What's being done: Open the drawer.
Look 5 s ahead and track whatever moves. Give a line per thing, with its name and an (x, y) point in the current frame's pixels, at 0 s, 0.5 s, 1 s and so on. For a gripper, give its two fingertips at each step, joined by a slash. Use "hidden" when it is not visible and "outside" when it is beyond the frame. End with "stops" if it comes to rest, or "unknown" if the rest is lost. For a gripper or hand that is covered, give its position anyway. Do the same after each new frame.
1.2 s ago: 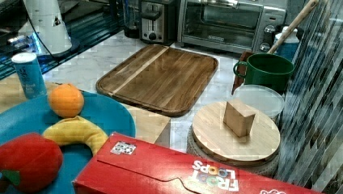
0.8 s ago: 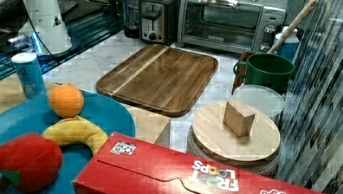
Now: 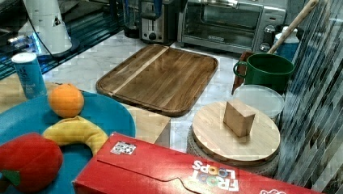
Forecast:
robot gripper: (158, 17)/(182, 11) (137, 37)/(159, 29) (116, 57)/(137, 48) (117, 70)/(135, 61) (113, 85)/(130, 76) (105, 99)/(122, 89) (100, 102)/(119, 94) (96, 105)/(116, 100) (96, 100)/(125, 99) (103, 99)/(134, 99) (117, 93)/(147, 94)

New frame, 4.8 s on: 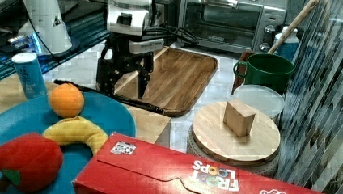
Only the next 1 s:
wooden drawer with black handle: (86, 124) (101, 109) (117, 94)
robot gripper: (108, 98)/(140, 99) (131, 86)/(157, 86) (154, 74)/(175, 74)

